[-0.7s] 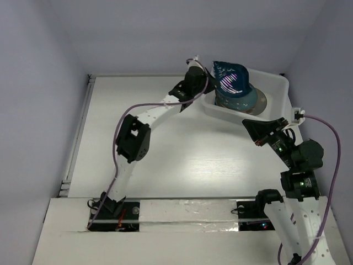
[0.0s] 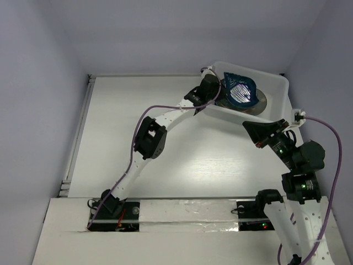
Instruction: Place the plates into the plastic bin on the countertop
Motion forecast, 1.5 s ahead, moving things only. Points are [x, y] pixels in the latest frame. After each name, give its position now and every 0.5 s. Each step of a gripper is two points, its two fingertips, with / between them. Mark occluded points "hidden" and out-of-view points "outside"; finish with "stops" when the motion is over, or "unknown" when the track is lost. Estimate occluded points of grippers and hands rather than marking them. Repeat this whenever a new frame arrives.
robot's left gripper: [228, 92]/[230, 91] [226, 91]/[233, 88] [213, 80]/[230, 78] [175, 99]/[195, 100]
robot's right gripper: [244, 121]/[244, 120] [248, 120]/[250, 119] [250, 117]/[262, 116] [264, 115]/[277, 116]

